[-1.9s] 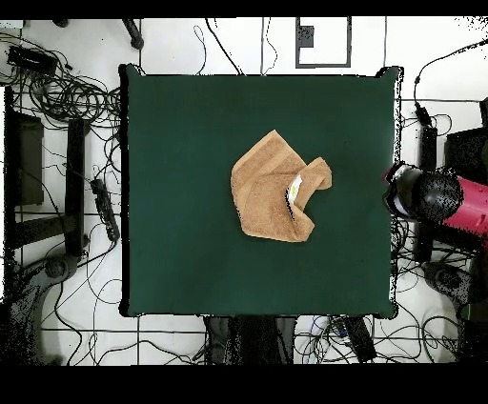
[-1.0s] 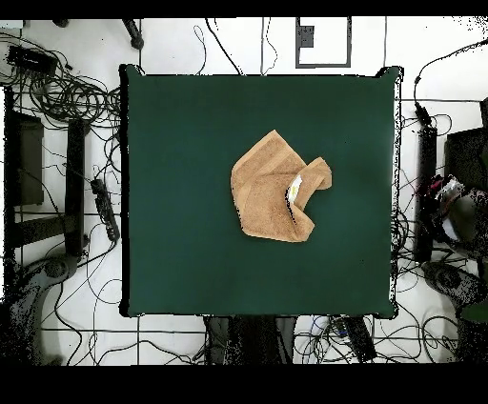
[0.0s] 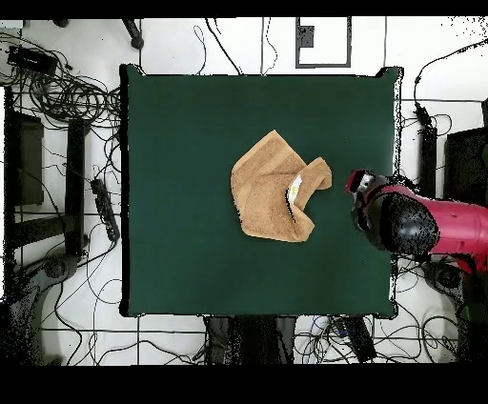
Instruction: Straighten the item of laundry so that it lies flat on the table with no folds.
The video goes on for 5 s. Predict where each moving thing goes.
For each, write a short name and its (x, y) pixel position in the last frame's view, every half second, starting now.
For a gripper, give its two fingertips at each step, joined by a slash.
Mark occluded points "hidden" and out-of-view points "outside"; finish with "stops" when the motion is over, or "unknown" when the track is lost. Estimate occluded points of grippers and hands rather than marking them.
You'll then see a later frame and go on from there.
tan towel: (275, 191) (275, 191) (275, 191) (275, 191) (275, 191) (275, 191) (275, 191) (275, 191) (275, 191) (276, 189) (266, 196)
gripper: (364, 172)/(379, 179) (322, 167)/(339, 170) (289, 158)/(307, 158) (273, 169)/(291, 170) (288, 193)/(303, 195) (292, 214)/(306, 217) (289, 218)/(303, 220) (294, 216)/(295, 217) (295, 216)/(296, 216) (296, 207)/(296, 207) (288, 207)/(288, 208)

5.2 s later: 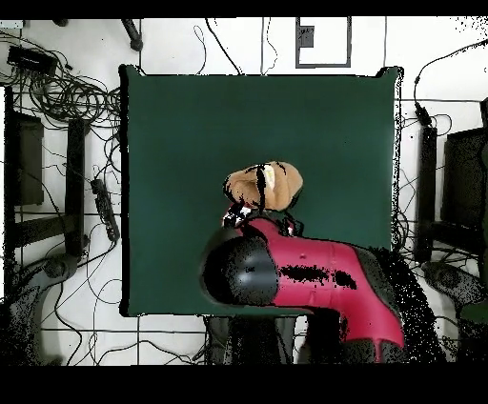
tan towel: (262, 198) (218, 194) (184, 185) (162, 176) (174, 164) (211, 157) (240, 159) (256, 161) stops
gripper: (274, 210)/(275, 210) (223, 208)/(223, 209) (171, 196)/(172, 196) (146, 188)/(147, 189) (195, 156)/(196, 156) (251, 161)/(251, 161) (286, 174)/(286, 174) (297, 176)/(297, 176) (293, 174)/(304, 183) (294, 178)/(306, 187) (310, 180)/(322, 190)

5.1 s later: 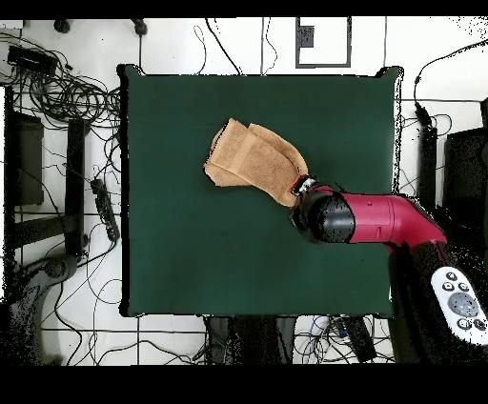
gripper: (311, 183)/(323, 192) (299, 182)/(312, 191) (283, 179)/(296, 188) (263, 177)/(277, 186) (243, 177)/(258, 185) (230, 166)/(245, 173) (228, 158)/(242, 165) (229, 164)/(243, 170) (229, 167)/(242, 172) (236, 168)/(240, 170) (238, 167)/(238, 167)

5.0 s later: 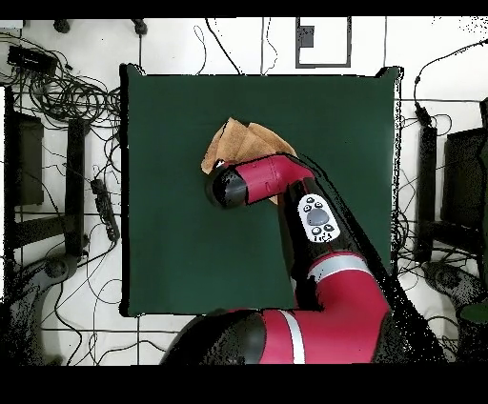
tan towel: (255, 162) (254, 163) (254, 164) (254, 175) (253, 200) (253, 230) (250, 246) (246, 251) stops
gripper: (238, 167)/(238, 167) (238, 169)/(238, 169) (238, 174)/(238, 174) (244, 198)/(244, 198) (247, 227)/(247, 227) (254, 257)/(254, 257) (251, 269)/(264, 282) (242, 265)/(255, 277) (212, 258)/(228, 265) (220, 233)/(235, 241) (233, 224)/(245, 232)

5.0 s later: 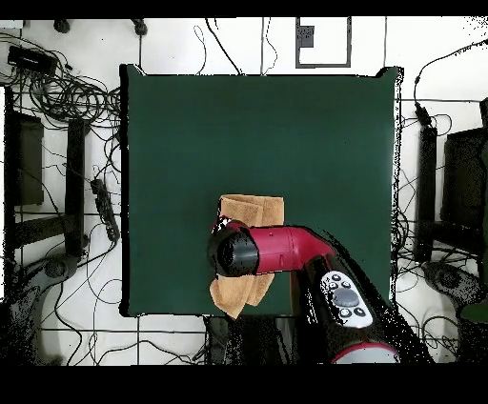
tan towel: (246, 251) (246, 251) (247, 251) (247, 251) (248, 251) (246, 249) (240, 245) (234, 243) (227, 243) (221, 242) (221, 242)
gripper: (232, 224)/(245, 232) (238, 221)/(251, 228) (247, 219)/(259, 226) (249, 219)/(260, 225) (255, 221)/(255, 221) (253, 220)/(253, 220) (221, 207)/(221, 207) (194, 209)/(194, 209) (180, 206)/(193, 213) (179, 196)/(192, 205) (187, 182)/(200, 192)

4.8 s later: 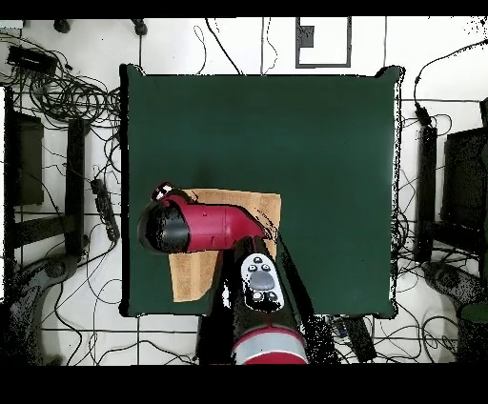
tan towel: (221, 242) (221, 242) (221, 242) (221, 242) (221, 242) (221, 242) (222, 242) (222, 242) (223, 242) (224, 242) (231, 232)
gripper: (179, 186)/(192, 196) (223, 178)/(235, 189) (275, 182)/(286, 194) (272, 192)/(284, 202) (266, 203)/(278, 211) (264, 205)/(275, 213) (264, 204)/(276, 211) (265, 202)/(277, 209) (265, 201)/(277, 208) (265, 201)/(277, 207) (270, 187)/(283, 193)

